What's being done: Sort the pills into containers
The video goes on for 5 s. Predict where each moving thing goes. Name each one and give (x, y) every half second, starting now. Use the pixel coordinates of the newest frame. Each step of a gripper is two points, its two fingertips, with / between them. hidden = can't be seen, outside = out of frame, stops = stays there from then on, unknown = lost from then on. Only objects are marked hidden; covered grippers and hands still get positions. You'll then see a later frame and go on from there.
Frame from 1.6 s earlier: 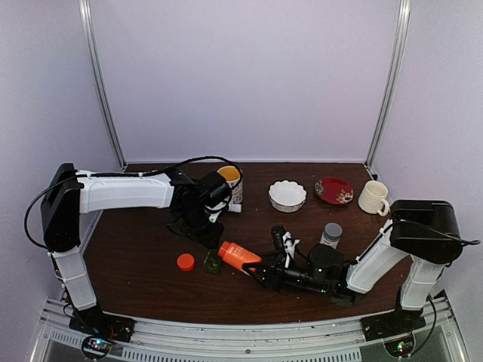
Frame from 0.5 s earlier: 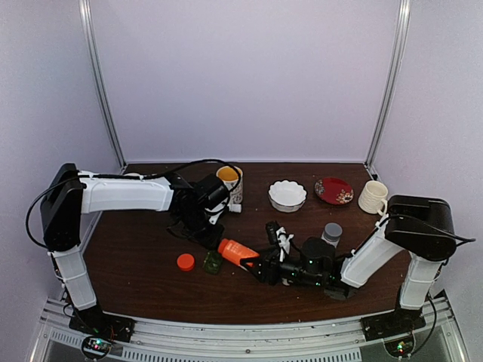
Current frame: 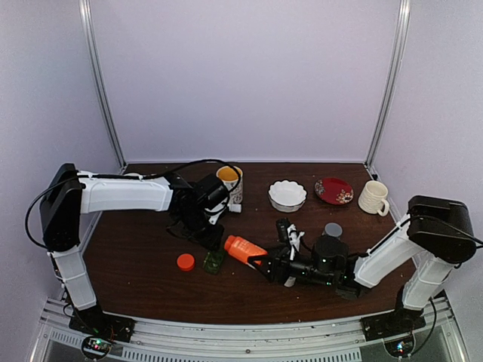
orange pill bottle: (246, 251) (297, 214) (347, 177) (365, 168) (383, 159) (381, 161) (380, 161) (376, 161) (369, 165) (361, 168) (310, 208)
small white pill bottle: (290, 277) (290, 277) (290, 277) hidden hidden (288, 276) (288, 276) (266, 247) (256, 234) (247, 222) (247, 222)
robot's left gripper: (208, 244)/(218, 249) (210, 232)/(222, 237) (254, 240)/(269, 250) (275, 254)/(296, 272) (282, 263)/(301, 283) (282, 263)/(295, 277) (285, 270)/(293, 278) (266, 244)/(273, 250) (243, 211)/(258, 221) (230, 202)/(253, 218) (192, 191)/(220, 208)
robot's right gripper: (250, 258)/(258, 252) (282, 233)/(289, 226) (351, 195)/(354, 184) (377, 179)/(379, 166) (386, 180)/(387, 167) (384, 181)/(386, 168) (382, 182)/(384, 169) (380, 182)/(382, 169) (374, 182)/(377, 170) (365, 188)/(368, 175) (308, 220)/(314, 208)

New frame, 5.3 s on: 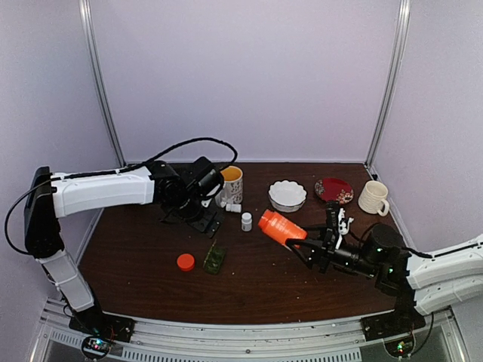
orange pill bottle: (283, 230) (258, 246) (247, 255) (243, 257) (239, 258) (237, 259) (235, 258) (234, 257) (235, 256) stops
robot's left gripper: (190, 214)/(217, 229) (195, 234)/(220, 245) (199, 237)/(222, 246) (205, 242)/(220, 248) (208, 244)/(218, 248) (209, 247)/(216, 249) (209, 247)/(215, 249) (202, 246)/(209, 248) (206, 247)/(210, 248) stops
robot's right gripper: (288, 241)/(294, 230) (262, 259)/(268, 249) (254, 262)/(259, 254) (248, 261)/(254, 254) (245, 264)/(250, 257) (241, 262)/(248, 256) (239, 262)/(246, 256) (239, 261)/(246, 255) (240, 259)/(247, 253) stops

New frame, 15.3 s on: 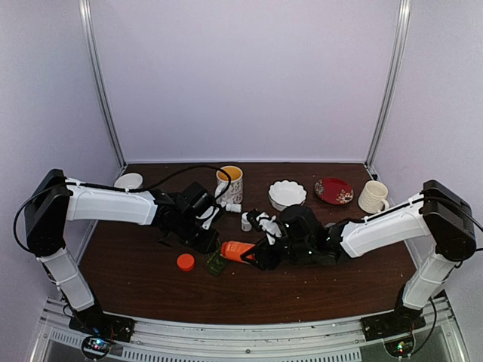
orange pill bottle: (239, 252) (239, 253) (239, 253) (244, 254) (261, 234) (287, 199) (334, 164) (335, 166) (330, 172) (316, 176) (309, 179)
robot's left gripper: (214, 249)/(214, 250) (214, 249)/(214, 250) (214, 250)/(215, 250) (213, 249)/(215, 250) (209, 249)/(216, 252) (183, 221)/(201, 227) (164, 240)/(185, 248) (175, 257)/(199, 268) (175, 257)/(196, 266) (177, 258)/(194, 265) (180, 256)/(194, 263)
robot's right gripper: (243, 257)/(252, 249) (242, 257)/(251, 249) (242, 257)/(251, 249) (245, 259)/(254, 251) (258, 250)/(265, 242) (305, 201)/(306, 186) (356, 180)/(353, 159) (343, 189)/(343, 169) (340, 192)/(341, 172) (325, 197)/(326, 177) (322, 197)/(324, 177)

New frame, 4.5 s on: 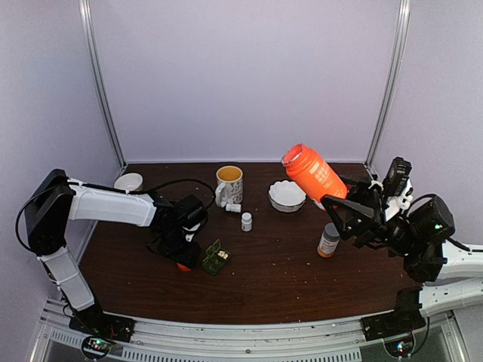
orange pill bottle: (315, 176) (308, 179) (289, 190) (264, 193) (251, 194) (247, 199) (247, 201) (245, 196) (243, 197) (245, 201) (259, 203)
orange bottle cap: (186, 262) (186, 252) (199, 204) (209, 182) (212, 182) (216, 188) (219, 191) (217, 187) (216, 189) (218, 193) (232, 196)
robot's left gripper: (177, 258)/(194, 265) (180, 255)/(194, 262) (196, 198)/(206, 200) (209, 182)/(207, 178) (216, 182)/(210, 179) (218, 192)/(217, 188) (219, 196)/(221, 191) (218, 184)/(216, 191) (220, 175)/(213, 202) (226, 165)/(214, 215) (200, 153)/(207, 202)
robot's right gripper: (324, 197)/(326, 177) (322, 197)/(323, 177) (302, 208)/(305, 188) (273, 210)/(276, 186) (258, 215)/(261, 192) (255, 221)/(262, 195) (252, 223)/(262, 198) (253, 210)/(256, 195) (258, 206)/(255, 199) (257, 209)/(251, 205) (282, 212)/(278, 199)

